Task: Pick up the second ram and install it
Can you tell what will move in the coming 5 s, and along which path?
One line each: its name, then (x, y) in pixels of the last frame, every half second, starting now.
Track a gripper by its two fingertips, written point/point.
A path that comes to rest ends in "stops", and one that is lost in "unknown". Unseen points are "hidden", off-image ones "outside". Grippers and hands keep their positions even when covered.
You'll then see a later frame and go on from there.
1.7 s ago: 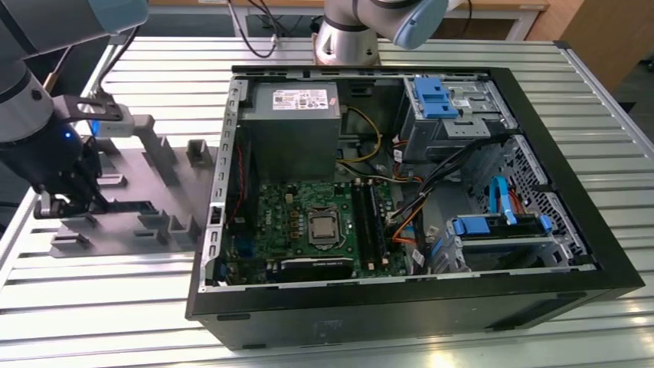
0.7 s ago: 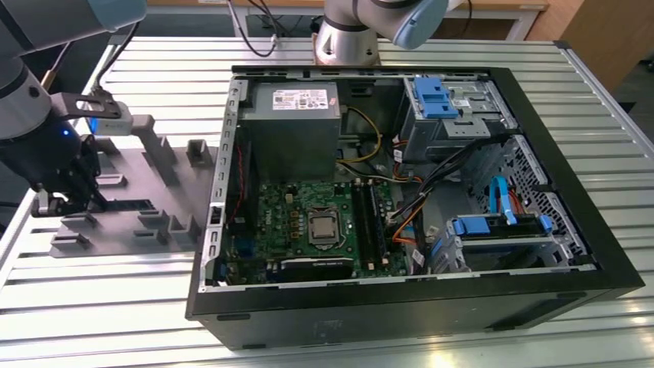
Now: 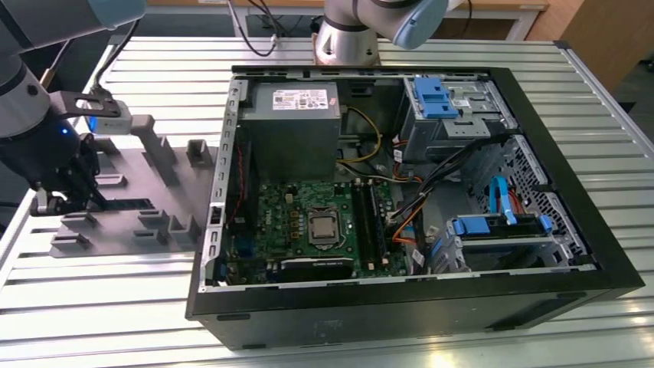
green RAM stick: (104, 205) (104, 205) (103, 204) (102, 203) (101, 202) (100, 201) (99, 200) (98, 199) stops

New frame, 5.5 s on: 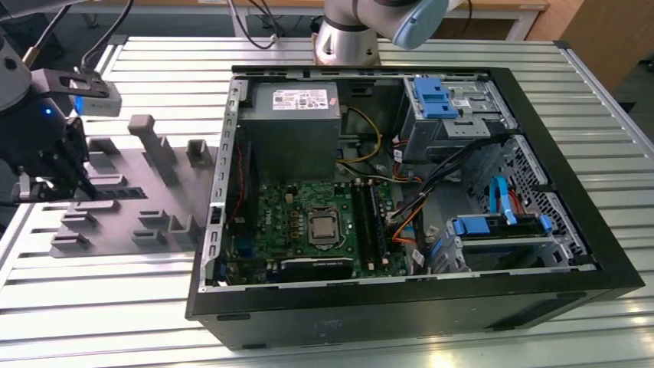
green RAM stick: (94, 194) (93, 193) (92, 191) (90, 190) (89, 189) (88, 188) (86, 186) (85, 184) (84, 182) stops
gripper: (87, 197)/(87, 199) (86, 195)/(85, 198) (85, 194)/(84, 196) (83, 193)/(82, 195) (82, 191)/(81, 194) (81, 190)/(80, 193) (80, 189)/(79, 191) (78, 187)/(77, 189) (76, 185)/(75, 188) stops

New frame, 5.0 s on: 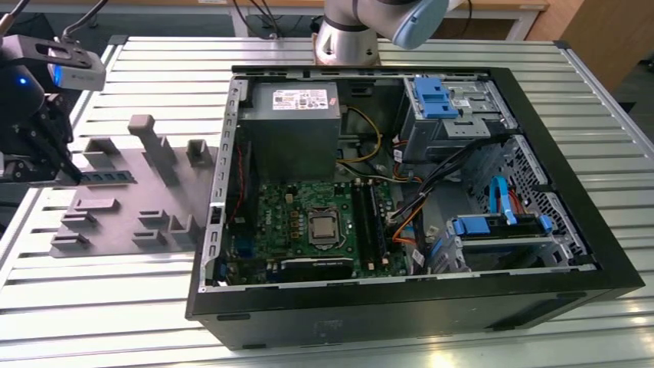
green RAM stick: (81, 179) (79, 178) (77, 176) (76, 174) (75, 173) (74, 172) (72, 171) (69, 169) (67, 166) (64, 164) (61, 162)
gripper: (73, 182)/(71, 184) (71, 180)/(70, 182) (70, 178)/(68, 181) (68, 177)/(67, 179) (67, 176)/(66, 178) (65, 174)/(64, 177) (64, 173)/(63, 175) (63, 171)/(61, 174) (61, 169)/(60, 172) (58, 167)/(57, 169) (57, 165)/(55, 168)

